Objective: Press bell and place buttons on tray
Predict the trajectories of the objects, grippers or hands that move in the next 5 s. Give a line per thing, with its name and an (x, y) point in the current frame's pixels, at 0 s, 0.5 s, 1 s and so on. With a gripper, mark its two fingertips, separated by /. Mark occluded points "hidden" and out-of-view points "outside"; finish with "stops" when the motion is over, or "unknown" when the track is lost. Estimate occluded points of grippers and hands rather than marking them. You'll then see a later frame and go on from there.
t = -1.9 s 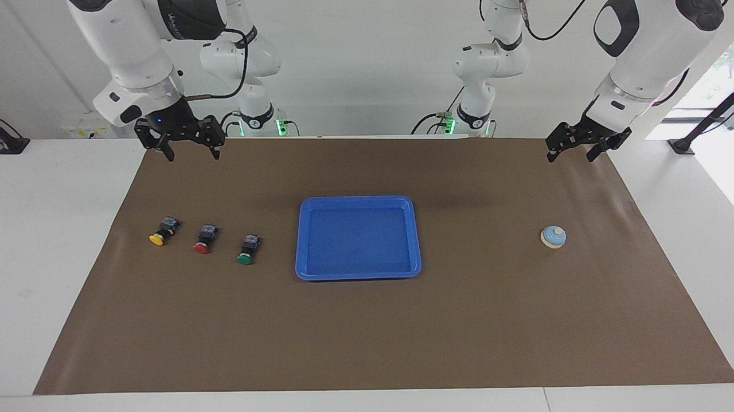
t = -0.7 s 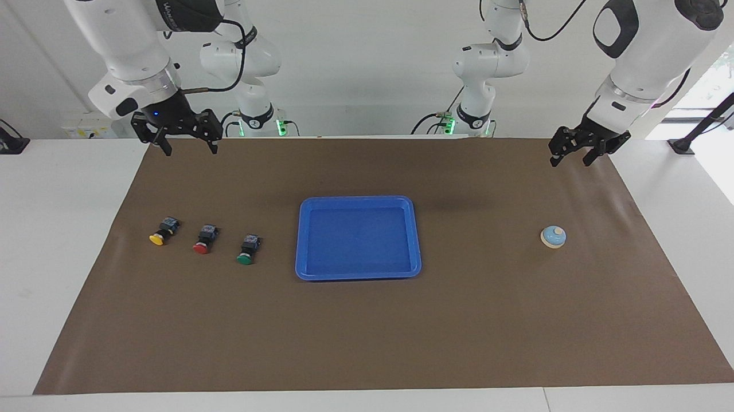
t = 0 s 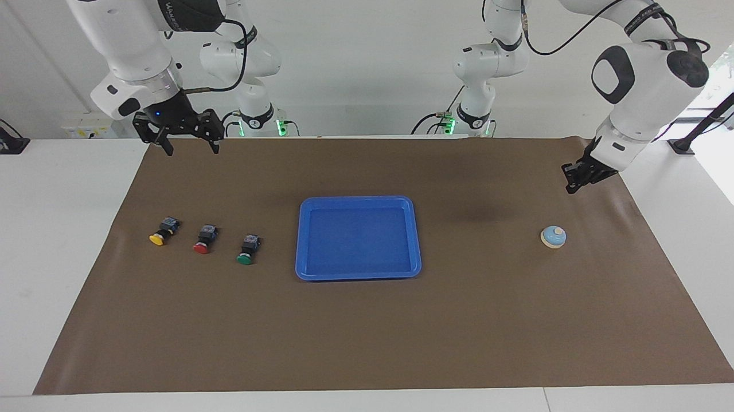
robot's left gripper: (572, 189)/(573, 189) (570, 218)/(570, 218) (563, 224)/(564, 224) (561, 230)/(561, 230) (563, 202)/(583, 201) (553, 165)/(587, 166) (555, 167)/(589, 167) (550, 168)/(585, 168) (550, 167)/(586, 167) (553, 159)/(590, 159) (553, 155)/(592, 156)
robot's right gripper: (172, 152)/(215, 150) (164, 152)/(206, 151) (166, 152)/(208, 151) (166, 152)/(208, 151) (167, 152)/(209, 151) (191, 189)/(230, 188) (233, 234)/(266, 236) (238, 247)/(269, 251) (236, 250)/(266, 254) (241, 251)/(261, 253) (244, 248)/(257, 250)

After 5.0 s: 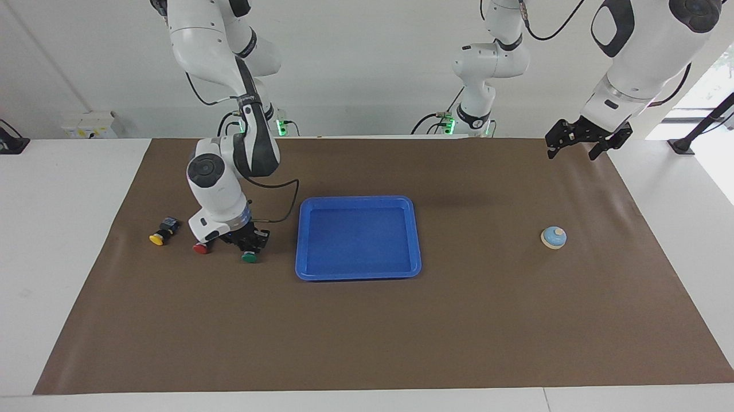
green push button: (250, 248) (310, 229) (320, 234) (325, 238) stops
red push button: (205, 239) (205, 239) (205, 239) (205, 239) (205, 239) (205, 239) (205, 239) (205, 239) (205, 239) (210, 234) (263, 220)
robot's right gripper: (244, 248)/(257, 250) (299, 228)/(313, 231) (319, 238)/(332, 240) (316, 238)/(332, 242) (297, 227)/(328, 236) (220, 224)/(253, 235) (181, 243)/(211, 252) (190, 242)/(219, 248) (196, 242)/(211, 244) (200, 241)/(211, 242) (253, 222)/(264, 225)

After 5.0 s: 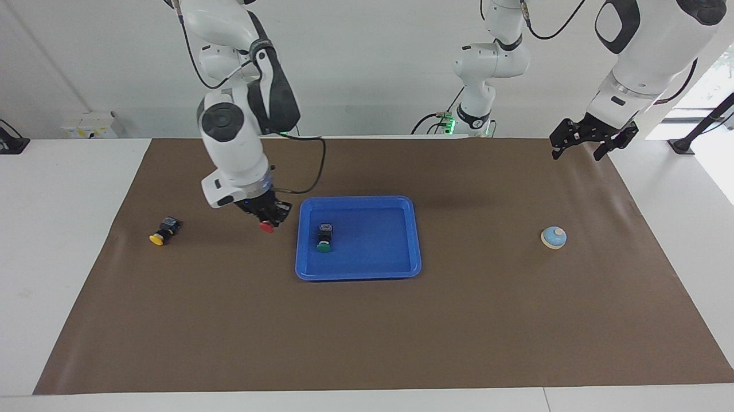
red push button: (271, 219) (334, 217) (357, 230) stops
yellow push button: (164, 231) (164, 231) (164, 231) (164, 231) (164, 231) (164, 231) (164, 231) (164, 231) (167, 232) (170, 230) (250, 227)
robot's right gripper: (262, 221)/(273, 224) (345, 217)/(356, 218) (351, 235)/(361, 236) (343, 236)/(365, 238) (301, 230)/(333, 238) (174, 237)/(209, 243) (133, 237)/(164, 242) (150, 233)/(181, 237) (160, 234)/(178, 236) (164, 233)/(177, 234) (238, 229)/(252, 232)

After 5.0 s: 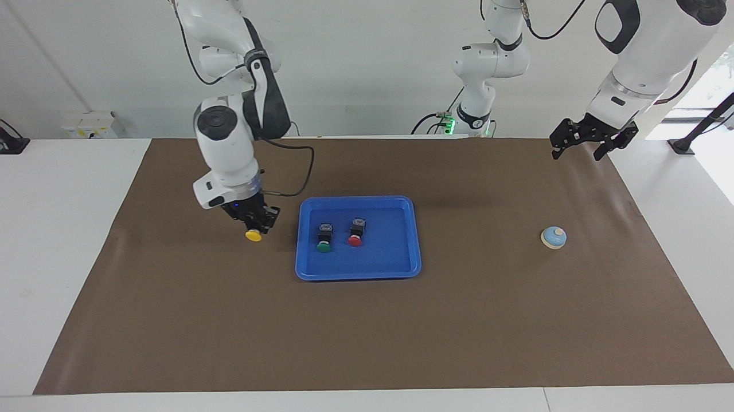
yellow push button: (257, 227) (338, 225) (377, 227) (382, 231) stops
robot's left gripper: (558, 156)/(596, 156) (558, 156)/(596, 156) (558, 156)/(596, 156) (558, 156)/(596, 156) (558, 156)/(596, 156) (565, 166)/(589, 166) (584, 196)/(584, 196) (570, 230)/(570, 230) (567, 232)/(567, 232) (560, 232)/(561, 232) (559, 224)/(577, 222)
robot's right gripper: (247, 228)/(261, 231) (339, 221)/(352, 225) (374, 234)/(387, 237) (377, 235)/(392, 238) (339, 231)/(370, 244) (248, 222)/(283, 228) (184, 176)/(225, 178) (185, 145)/(225, 147) stops

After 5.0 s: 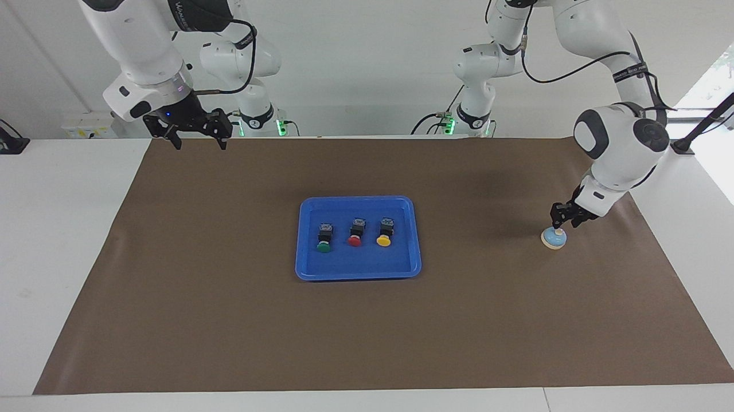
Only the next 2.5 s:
robot's left gripper: (558, 226)/(575, 224) (551, 174)/(586, 174) (546, 161)/(581, 161) (541, 162)/(577, 163) (541, 169)/(577, 170) (539, 167)/(576, 169)

